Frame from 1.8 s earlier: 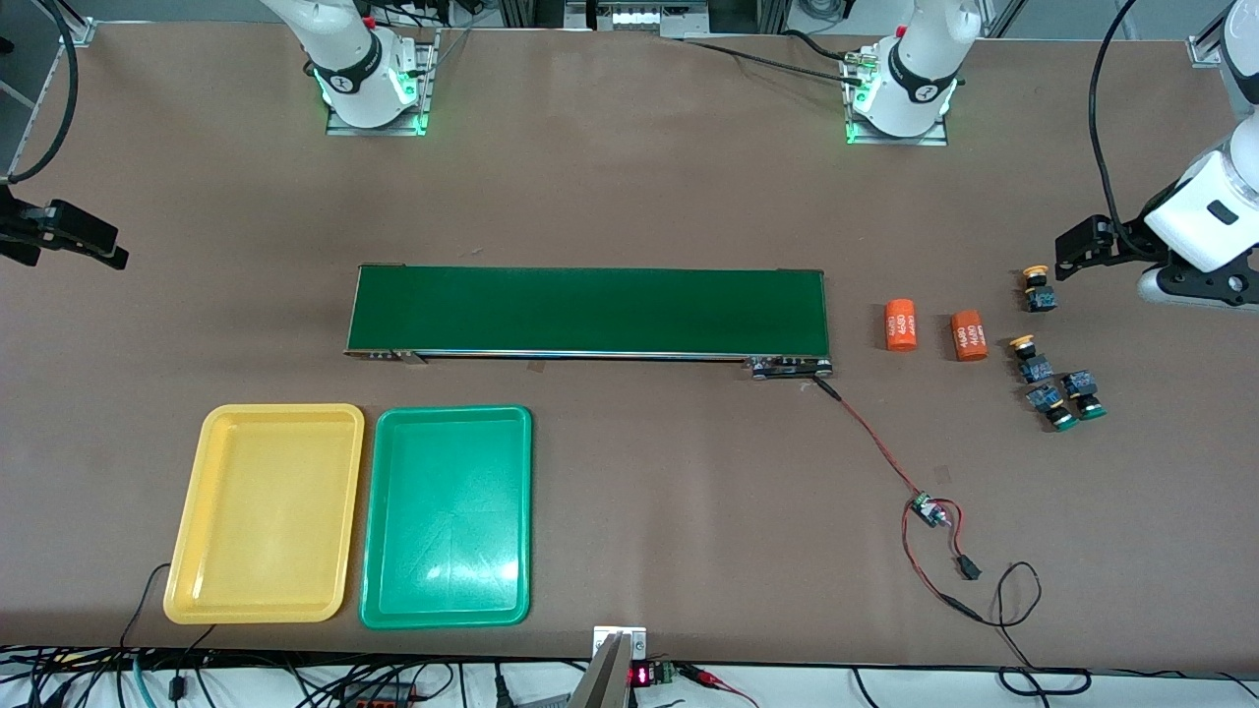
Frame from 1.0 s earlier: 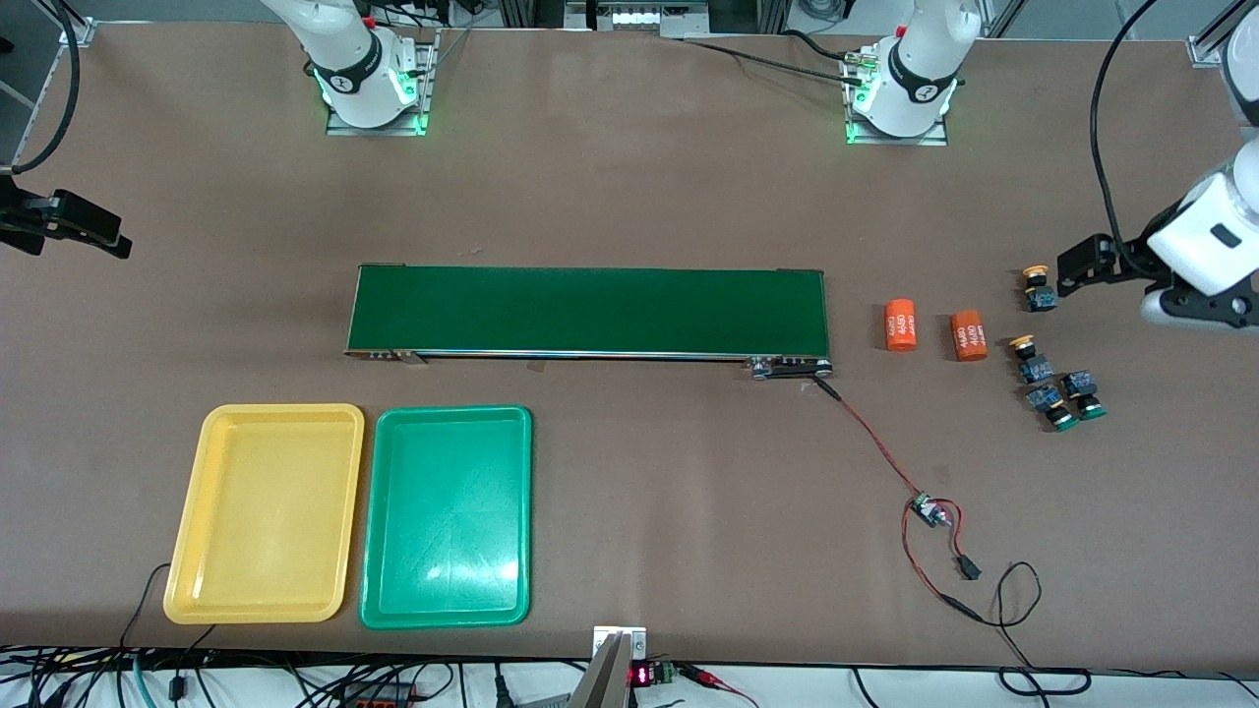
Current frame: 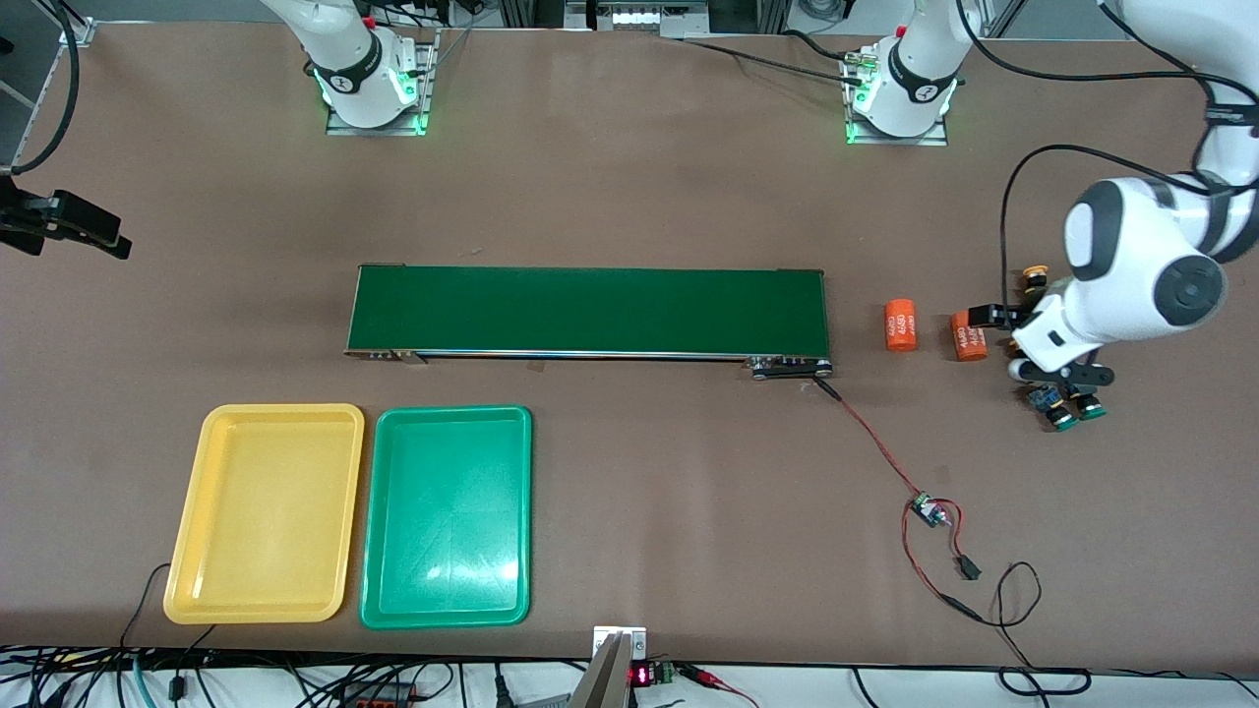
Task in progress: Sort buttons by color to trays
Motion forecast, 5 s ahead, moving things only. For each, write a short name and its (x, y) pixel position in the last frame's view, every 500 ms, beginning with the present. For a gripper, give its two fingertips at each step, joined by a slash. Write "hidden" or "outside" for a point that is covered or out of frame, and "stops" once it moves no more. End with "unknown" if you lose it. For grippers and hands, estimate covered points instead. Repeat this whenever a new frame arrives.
orange cylinder: (968, 336) (968, 336) (968, 336) (970, 331) (891, 314) (805, 310) (761, 312) (750, 310) (737, 310) (723, 311) (710, 311)
robot's left gripper: (973, 323)/(1028, 327) (945, 334)/(995, 338) (940, 341)/(975, 344) (955, 349)/(983, 352) (883, 332)/(909, 324) (793, 324)/(810, 302) (758, 335)/(768, 308) (787, 361)/(804, 310) (913, 386)/(954, 346) (1013, 408)/(1069, 386) (1035, 409)/(1075, 400)

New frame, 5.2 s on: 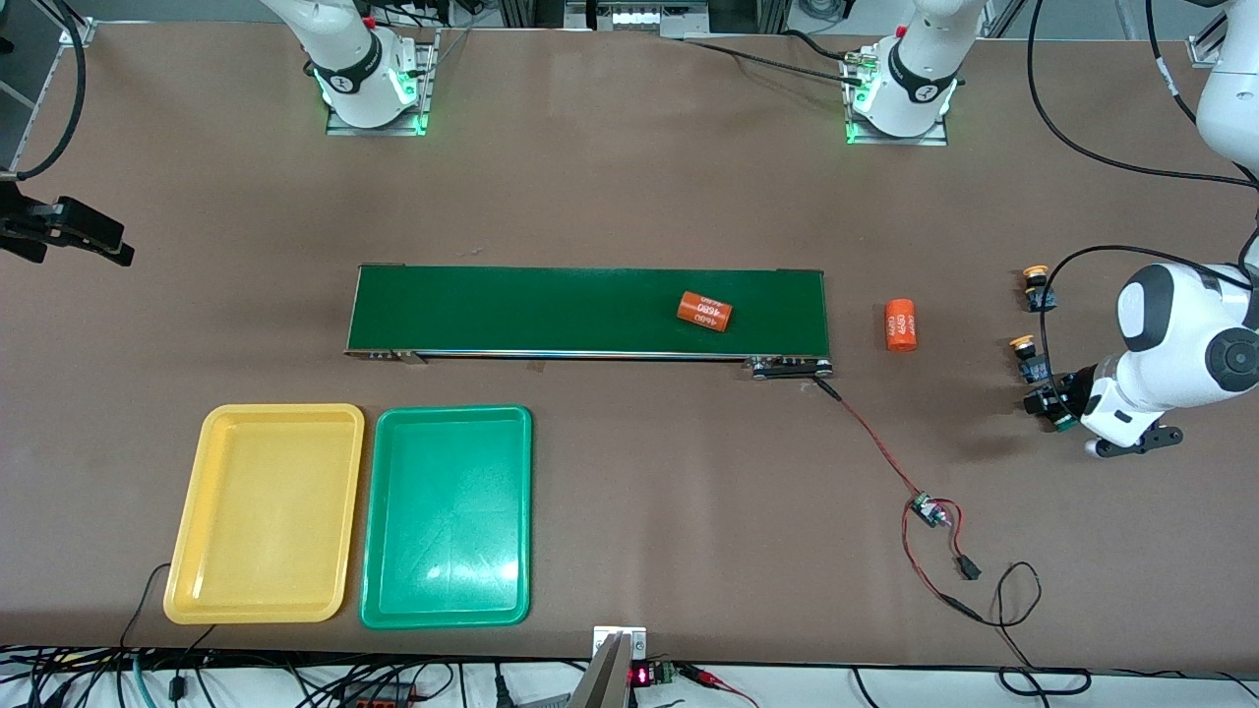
orange cylinder: (704, 311) (693, 311) (681, 310) (669, 310) (657, 309) (645, 309) (633, 309) (621, 309) (611, 309) (599, 309) (588, 309)
green push button: (1051, 405) (1048, 409) hidden hidden hidden hidden (749, 303) (737, 303) (725, 303) (715, 303) (703, 303)
robot's left gripper: (1028, 407)/(1064, 399) (1030, 405)/(1047, 401) (1017, 413)/(1036, 411) (920, 366)/(941, 369) (797, 313)/(816, 315) (748, 293)/(768, 293) (761, 305)/(814, 302) (891, 351)/(954, 342) (1025, 374)/(1087, 365) (1076, 397)/(1135, 395) (1060, 394)/(1113, 394)
robot's right gripper: (46, 255)/(127, 259) (50, 260)/(130, 263) (46, 268)/(126, 272) (7, 226)/(94, 230) (77, 304)/(151, 308) (59, 310)/(134, 315) (63, 327)/(132, 335) (70, 334)/(141, 340) (59, 282)/(139, 284) (59, 273)/(141, 275) (68, 279)/(151, 279)

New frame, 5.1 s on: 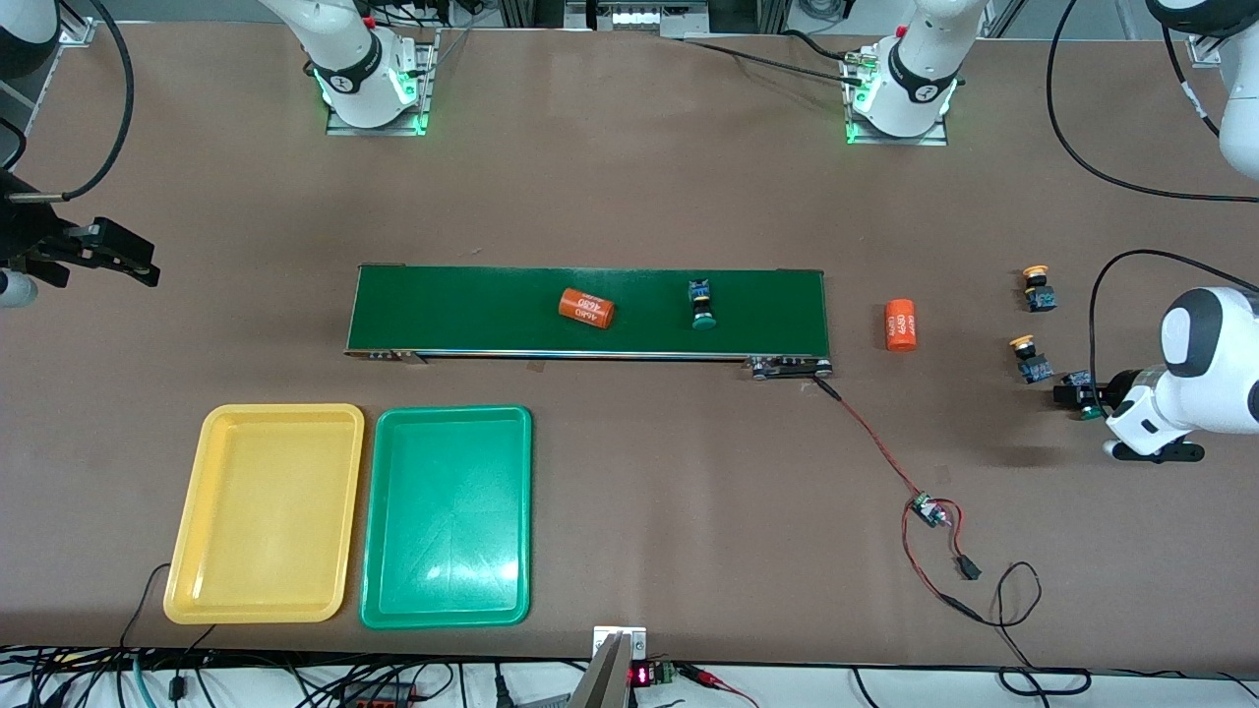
orange cylinder: (586, 309) (574, 309) (561, 309) (549, 308) (538, 307) (525, 307) (512, 307) (500, 307) (487, 307) (475, 307) (462, 305)
green push button: (700, 303) (690, 303) (677, 303) (665, 302) (654, 301) (642, 301) (628, 301) (616, 301) (604, 301) (591, 301) (582, 301)
green push button: (1084, 395) (1078, 393) (1040, 379) hidden hidden hidden (736, 311) (724, 311) (712, 311) (699, 311) (685, 311)
robot's left gripper: (1057, 393)/(1109, 393) (1062, 390)/(1085, 390) (1039, 371)/(1064, 375) (892, 339)/(918, 343) (762, 314)/(786, 317) (733, 304)/(762, 306) (784, 300)/(842, 295) (861, 305)/(920, 297) (889, 319)/(947, 317) (879, 325)/(930, 326) (876, 318)/(910, 320)
robot's right gripper: (68, 280)/(152, 280) (61, 279)/(144, 281) (65, 280)/(148, 281) (65, 280)/(148, 281) (66, 281)/(149, 281) (72, 288)/(154, 288) (130, 306)/(208, 302) (224, 313)/(297, 307) (390, 309)/(456, 303) (510, 298)/(570, 299) (539, 289)/(594, 289)

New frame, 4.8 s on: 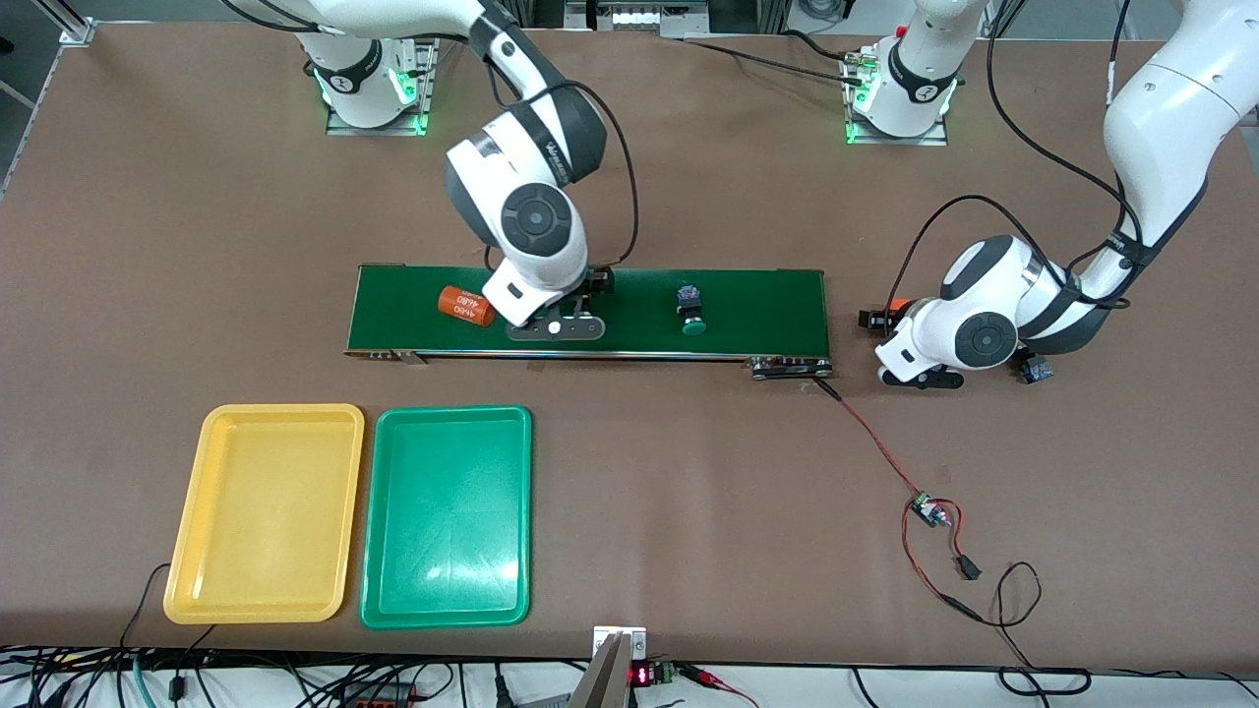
orange cylinder: (466, 305) (454, 305) (442, 305) (426, 305) hidden (393, 305) (387, 305) (376, 306) (365, 306) (350, 307) (328, 307)
orange cylinder: (901, 324) (913, 331) (903, 340) (816, 327) (779, 324) (764, 314) (751, 306) (740, 307) (729, 308) (718, 309) (706, 309)
green push button: (582, 301) hidden hidden hidden (423, 458) (426, 473) (429, 486) stops
green push button: (690, 311) (676, 311) (666, 311) (652, 309) (638, 309) (625, 309) (613, 309) (602, 309) (590, 309) (579, 309) (567, 309)
yellow push button: (1029, 358) (1029, 358) (1029, 358) (1029, 358) (1029, 358) (1029, 358) (1029, 358) (1029, 358) (1029, 358) (1020, 359) (1004, 361)
robot's left gripper: (870, 317)/(916, 318) (895, 329)/(923, 331) (909, 345)/(939, 355) (807, 302)/(827, 326) (798, 307)/(804, 334) (803, 295)/(816, 346) (910, 338)/(957, 379) (989, 366)/(1052, 376) (1028, 361)/(1086, 354) (1009, 366)/(1057, 353) (1006, 360)/(1031, 354)
robot's right gripper: (532, 292)/(589, 293) (536, 294)/(582, 295) (547, 300)/(565, 300) (526, 333)/(545, 335) (421, 418)/(441, 421) (415, 474)/(434, 477) (408, 488)/(439, 490) (364, 458)/(424, 461) (350, 419)/(414, 421) (414, 362)/(476, 365) (476, 305)/(535, 310)

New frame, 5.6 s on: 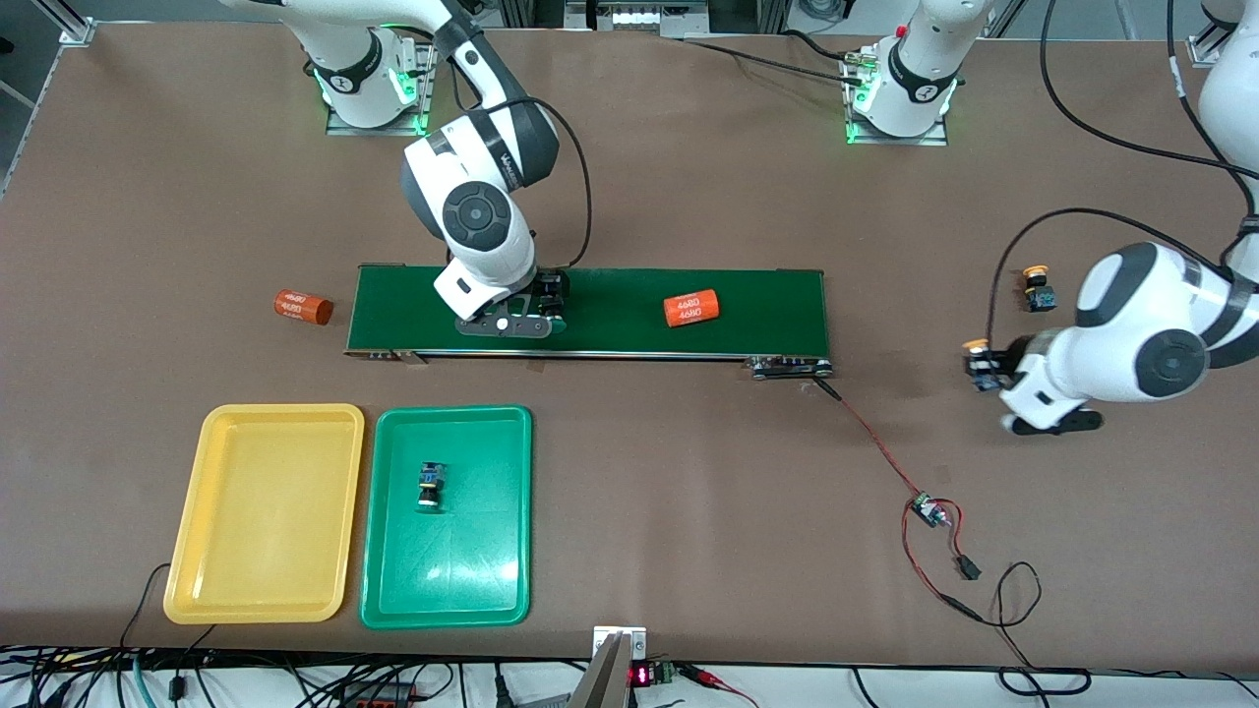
orange cylinder: (690, 309) (678, 307) (666, 307) (655, 304) (644, 301) (633, 303) (623, 303) (612, 302) (600, 302) (589, 301) (575, 301)
green push button: (553, 309) (539, 307) (529, 307) hidden hidden (454, 411) (475, 465) (479, 483) (479, 493) (480, 503) (480, 505)
yellow push button: (982, 364) (866, 321) hidden hidden (746, 305) (734, 305) (723, 305) (712, 305) (700, 305) (689, 305) (676, 305)
yellow push button: (1037, 289) hidden (1037, 289) (1037, 289) (1037, 289) (1037, 289) (1037, 289) (1041, 292) (1045, 296) (1050, 300) (1048, 331)
robot's left gripper: (966, 361)/(990, 359) (848, 318)/(872, 322) (752, 298)/(775, 302) (743, 304)/(788, 309) (761, 317)/(817, 316) (922, 346)/(979, 332) (1004, 316)/(1058, 304) (1021, 307)/(1071, 299) (1010, 296)/(1051, 290) (1031, 301)/(1052, 300) (1041, 335)/(1065, 336)
robot's right gripper: (492, 293)/(547, 296) (490, 289)/(545, 291) (489, 288)/(538, 290) (498, 298)/(520, 299) (494, 325)/(518, 326) (442, 384)/(467, 387) (466, 455)/(491, 457) (460, 485)/(484, 486) (460, 483)/(506, 486) (388, 473)/(448, 481) (313, 430)/(381, 441)

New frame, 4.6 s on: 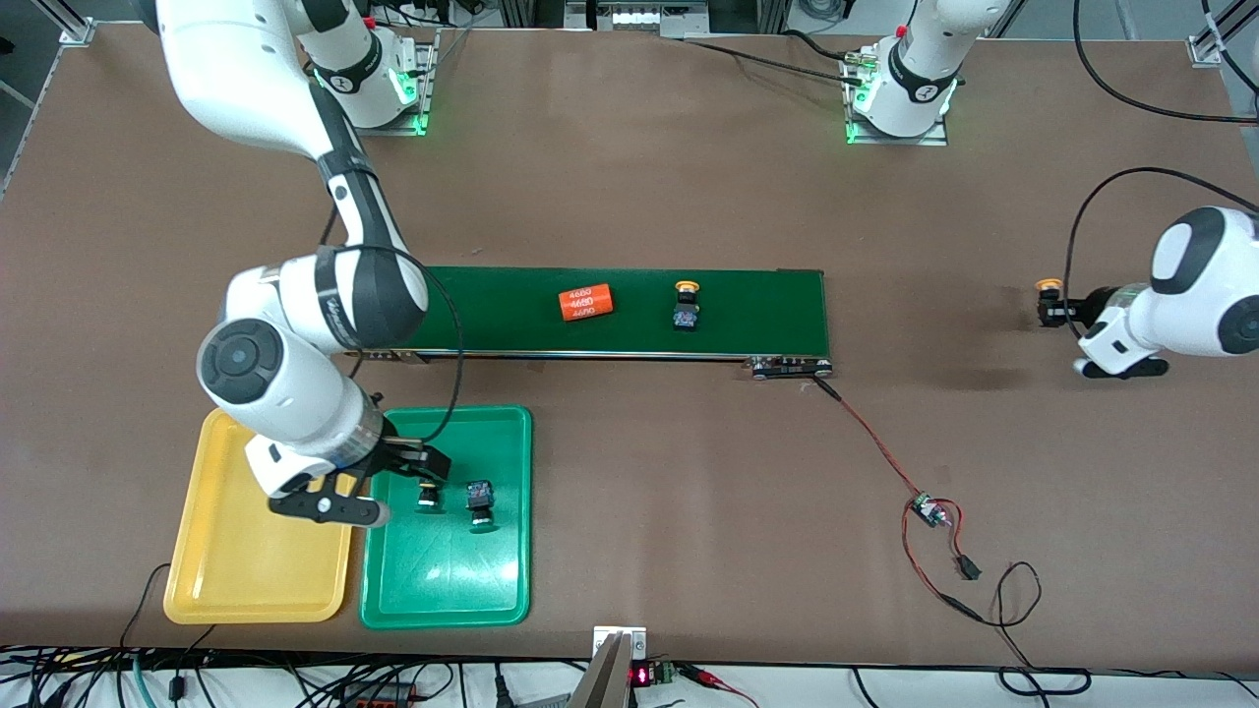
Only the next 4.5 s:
orange cylinder: (586, 301) (573, 301) (563, 301) (551, 301) (538, 301) (526, 301) (517, 302) (503, 303) (490, 303) (479, 302)
yellow push button: (687, 305) (674, 305) (664, 305) (651, 305) (639, 305) (628, 305) (615, 305) (603, 305) hidden hidden
yellow push button: (1051, 301) (1028, 335) (916, 333) (826, 319) (760, 308) (748, 306) (737, 305) (725, 305) (713, 305) (702, 305)
robot's left gripper: (1041, 306)/(1062, 305) (1020, 339)/(1044, 341) (900, 337)/(923, 342) (788, 319)/(811, 324) (749, 309)/(771, 310) (753, 331)/(808, 329) (842, 358)/(904, 358) (959, 375)/(1026, 387) (1037, 334)/(1113, 342) (1039, 266)/(1120, 276)
robot's right gripper: (373, 470)/(435, 479) (283, 417)/(353, 428) (230, 366)/(305, 369) (279, 361)/(350, 360) (314, 330)/(381, 327) (391, 309)/(455, 312) (458, 300)/(518, 310) (521, 291)/(579, 299) (544, 296)/(598, 304) (554, 302)/(594, 308)

